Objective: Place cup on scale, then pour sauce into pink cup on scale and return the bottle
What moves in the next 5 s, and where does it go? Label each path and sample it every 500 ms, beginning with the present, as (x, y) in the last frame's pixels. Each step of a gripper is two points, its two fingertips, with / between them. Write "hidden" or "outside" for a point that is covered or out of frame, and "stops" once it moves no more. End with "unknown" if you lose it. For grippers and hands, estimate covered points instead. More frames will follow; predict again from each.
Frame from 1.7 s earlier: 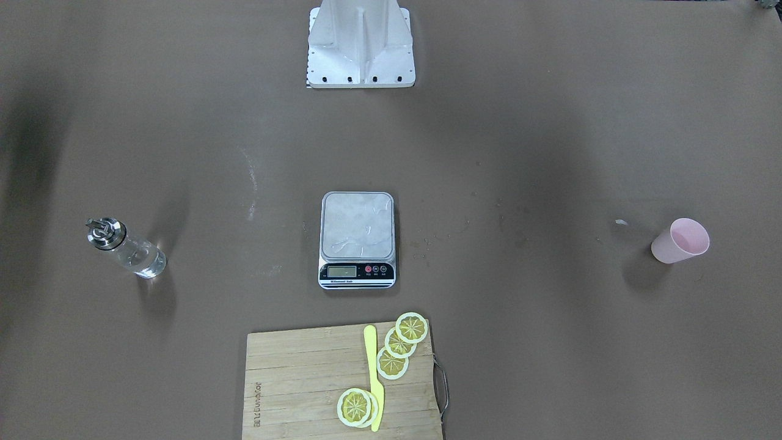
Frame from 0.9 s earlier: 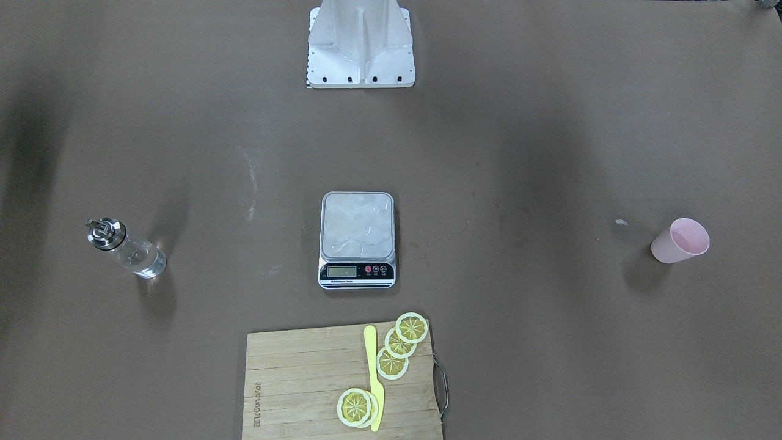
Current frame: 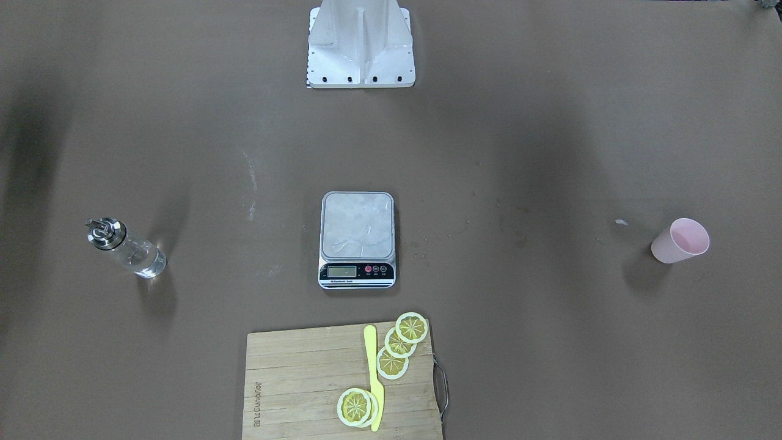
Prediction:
robot's left gripper: outside outside outside/(772, 199) outside/(734, 226) (744, 264)/(699, 244) (740, 269)/(696, 249) (741, 265)/(697, 245) (738, 263)/(698, 244) (733, 259)/(699, 244) (730, 258)/(698, 243) (715, 255)/(691, 245)

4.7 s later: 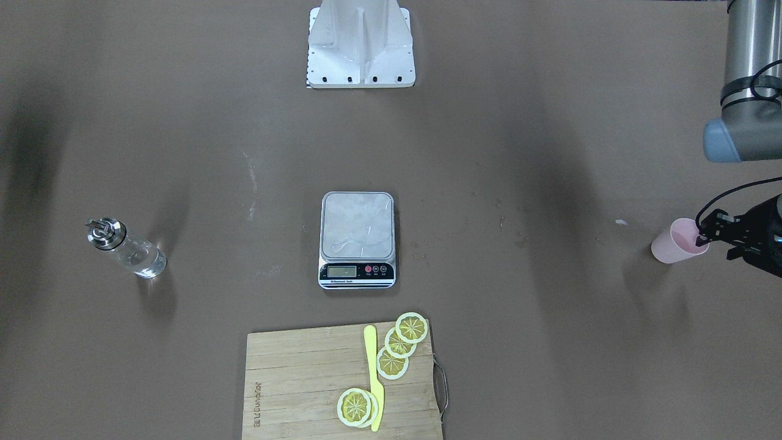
pink plastic cup: (679, 241) (675, 242) (670, 243) (658, 247) (565, 223) (468, 193) (411, 186) (365, 187) (356, 202) (356, 206) (356, 211)
robot's left gripper: (726, 257)/(696, 244) (707, 253)/(689, 245) (691, 250)/(690, 249) (674, 256)/(673, 255) (583, 250)/(582, 249) (486, 198)/(485, 198) (419, 174)/(417, 174) (383, 189)/(382, 189) (373, 204)/(372, 204) (374, 211)/(373, 210) (374, 213)/(372, 213)

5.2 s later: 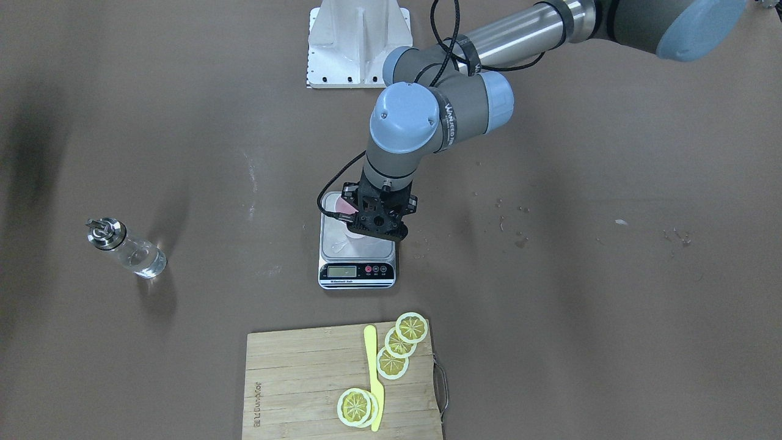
robot's left gripper: (374, 215)/(372, 215) (382, 217)/(362, 213) (396, 214)/(349, 203) (467, 225)/(419, 215) (639, 247)/(587, 233) (776, 233)/(719, 218) outside/(747, 203) outside/(754, 198) stops
robot's right gripper: outside outside outside outside outside outside outside (42, 206)/outside (82, 198)/(38, 218) (111, 189)/(69, 212) (136, 195)/(93, 217)

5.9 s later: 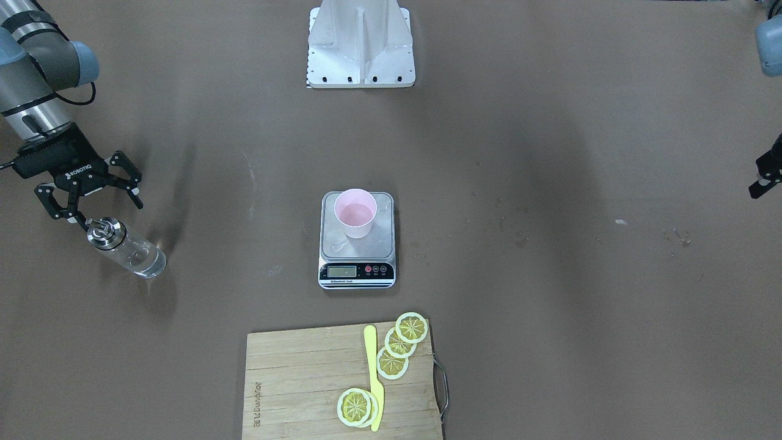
glass bottle with metal spout: (128, 249) (128, 249) (128, 249) (128, 249) (128, 249) (127, 250) (126, 251) (128, 252) (129, 254) (149, 236) (173, 219)
robot's right gripper: (140, 208)/(93, 230) (146, 213)/(98, 234) (146, 215)/(99, 237) (148, 220)/(99, 242) (143, 228)/(92, 250) (141, 237)/(91, 258) (145, 250)/(96, 272) (145, 257)/(110, 274) (152, 257)/(118, 273) (166, 252)/(127, 266) (209, 218)/(169, 228)

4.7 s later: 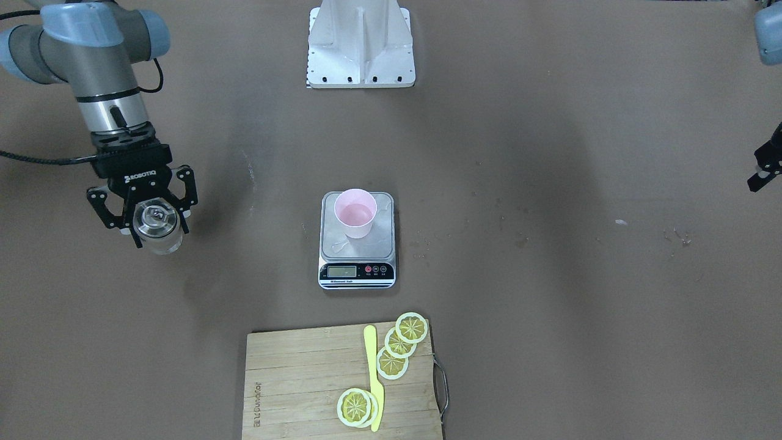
glass bottle with metal spout: (159, 226) (187, 211) (216, 196) (230, 190) (239, 187) (247, 184) (254, 184) (261, 185) (258, 186) (250, 184) (249, 181)
robot's left gripper: outside/(752, 189) outside/(760, 189) outside outside outside outside outside outside stops
robot's right gripper: (183, 233)/(142, 245) (223, 210)/(184, 219) (240, 201)/(203, 210) (246, 196)/(213, 205) (251, 192)/(221, 200) (258, 189)/(233, 196) (263, 193)/(241, 199) (270, 193)/(252, 199) (263, 194)/(246, 200) (254, 193)/(239, 197) (253, 188)/(241, 192)

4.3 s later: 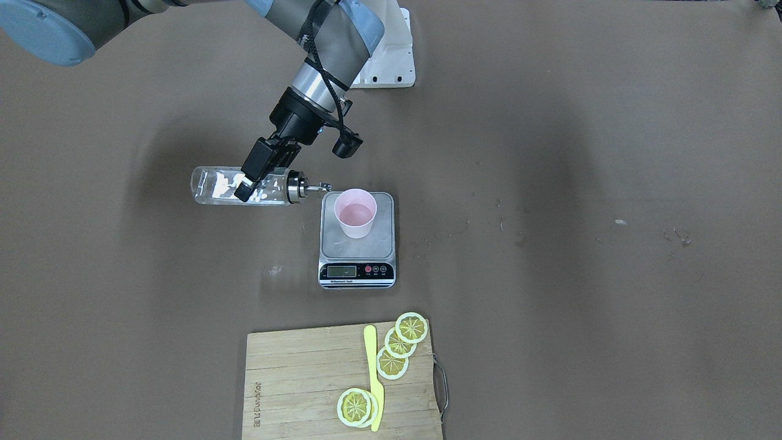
glass bottle with metal spout: (250, 186) (250, 182) (249, 178) (248, 175) (246, 173) (250, 175) (256, 179) (262, 184) (232, 201) (194, 222) (157, 243)
robot's right gripper: (255, 194)/(239, 199) (254, 189)/(241, 194) (250, 186)/(239, 190) (248, 184)/(239, 188) (245, 182)/(237, 185) (244, 182)/(236, 185) (249, 183)/(239, 184) (267, 192)/(250, 193) (256, 221)/(228, 229) (223, 242)/(186, 254) (183, 254)/(139, 267)

